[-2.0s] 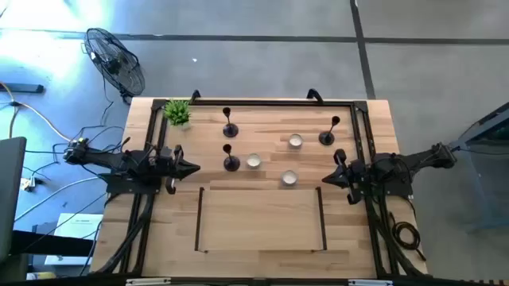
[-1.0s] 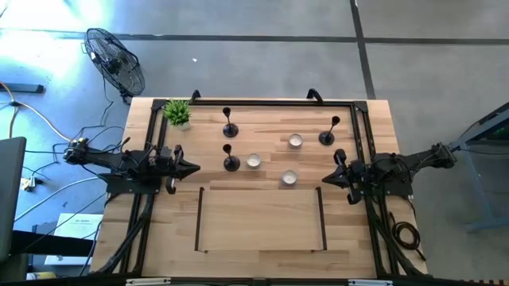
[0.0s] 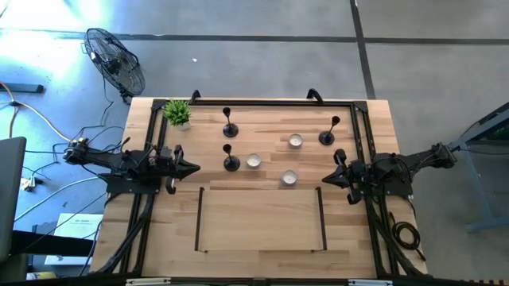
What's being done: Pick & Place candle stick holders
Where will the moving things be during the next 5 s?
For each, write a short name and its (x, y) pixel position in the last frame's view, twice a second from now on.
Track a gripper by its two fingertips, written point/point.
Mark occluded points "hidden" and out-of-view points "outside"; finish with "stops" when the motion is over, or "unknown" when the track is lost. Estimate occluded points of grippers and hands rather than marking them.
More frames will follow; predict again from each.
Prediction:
robot's left gripper: (201, 169)/(201, 169) (200, 166)/(200, 166) (200, 166)/(200, 166) (200, 166)/(200, 166) (198, 158)/(198, 158) (183, 136)/(183, 136) (187, 132)/(187, 132) (186, 131)/(186, 131) (186, 127)/(186, 127) stops
robot's right gripper: (322, 180)/(322, 180) (322, 180)/(322, 180) (322, 180)/(321, 180) (322, 175)/(322, 175) (328, 160)/(328, 160) (342, 137)/(342, 137) (354, 126)/(355, 122) (365, 112)/(369, 103) (364, 102)/(371, 93) (362, 99)/(370, 92) (348, 86)/(357, 78)

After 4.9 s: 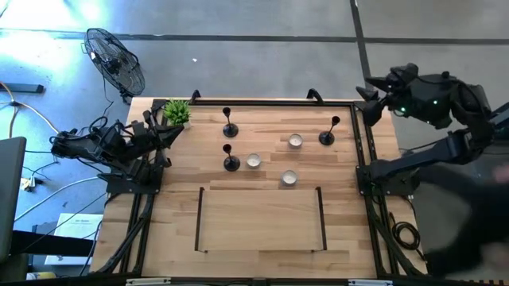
robot's right gripper: (353, 88)/(362, 79) (330, 79)/(339, 73) (339, 92)/(348, 88) (336, 106)/(345, 101) (332, 122)/(340, 117) (331, 119)/(338, 114) (333, 117)/(341, 111) (329, 119)/(337, 114) stops

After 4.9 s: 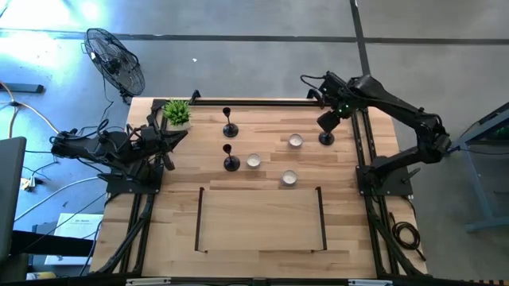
black candlestick holder: (329, 131) (329, 131) (329, 131) (329, 131) (329, 131) (329, 131) (329, 131) (328, 130) (330, 129) (329, 128) (316, 131)
robot's right gripper: (331, 120)/(339, 114) (327, 121)/(334, 113) (328, 121)/(336, 115) (332, 120)/(340, 115) (331, 120)/(340, 115) (331, 121)/(339, 116) (328, 125)/(336, 120) (328, 123)/(336, 118) (330, 122)/(335, 118) (335, 118)/(340, 114) (331, 101)/(335, 96)

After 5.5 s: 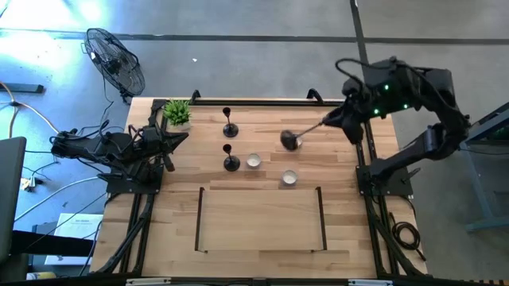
black candlestick holder: (304, 133) (305, 180) (299, 203) (298, 198) (296, 194) (295, 190) (321, 187) (311, 194) (308, 194) (305, 199) (304, 198)
robot's left gripper: (190, 134)/(190, 134) (190, 135)/(190, 135) (193, 138)/(193, 138) (196, 149)/(196, 149) (196, 157)/(196, 157) (196, 157)/(196, 157) (196, 151)/(196, 151) (195, 147)/(195, 147) (195, 151)/(195, 151) stops
robot's right gripper: (322, 125)/(324, 118) (322, 168)/(323, 161) (312, 194)/(315, 187) (302, 196)/(307, 191) (304, 191)/(310, 188) (309, 178)/(314, 175) (335, 174)/(341, 171) (323, 181)/(328, 177) (317, 181)/(323, 177) (312, 187)/(317, 182) (312, 187)/(317, 183)

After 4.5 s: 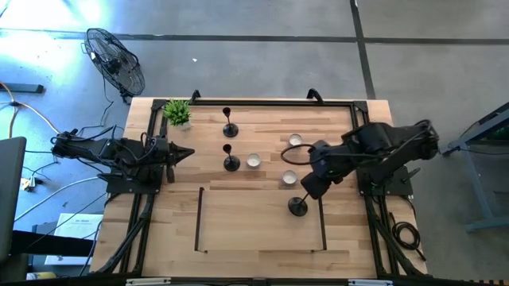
black candlestick holder: (305, 199) (304, 198) (304, 197) (297, 179) (294, 173) (292, 168) (290, 166) (288, 165) (286, 165) (285, 165) (276, 164)
robot's left gripper: (195, 151)/(195, 151) (195, 152)/(195, 152) (195, 152)/(195, 152) (191, 149)/(191, 149) (227, 152)/(227, 152) (251, 151)/(252, 165) (278, 151)/(277, 166) (291, 155)/(289, 169) (296, 157)/(295, 170) (295, 161)/(295, 164) (294, 163)/(294, 164)
robot's right gripper: (312, 187)/(317, 182) (312, 187)/(317, 183) (311, 185)/(317, 181) (307, 171)/(312, 166) (301, 165)/(305, 159) (301, 163)/(305, 157) (299, 161)/(302, 154) (296, 161)/(299, 153) (293, 164)/(295, 156) (293, 164)/(295, 155) (293, 168)/(295, 158)

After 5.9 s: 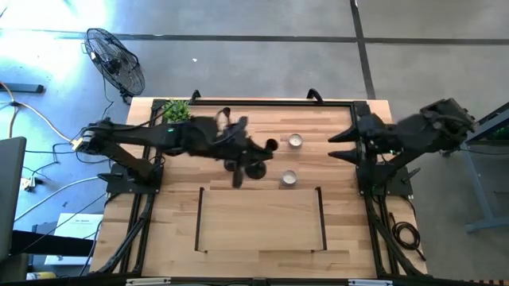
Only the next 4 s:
black candlestick holder: (260, 161) (232, 170) (218, 184) (223, 202) (222, 205) stops
robot's left gripper: (273, 155)/(273, 155) (230, 154)/(230, 155) (219, 172)/(220, 172) (227, 196)/(227, 197) stops
robot's right gripper: (327, 156)/(327, 144) (338, 140)/(342, 127) (329, 154)/(334, 141) (315, 185)/(317, 169) (314, 207)/(314, 190) stops

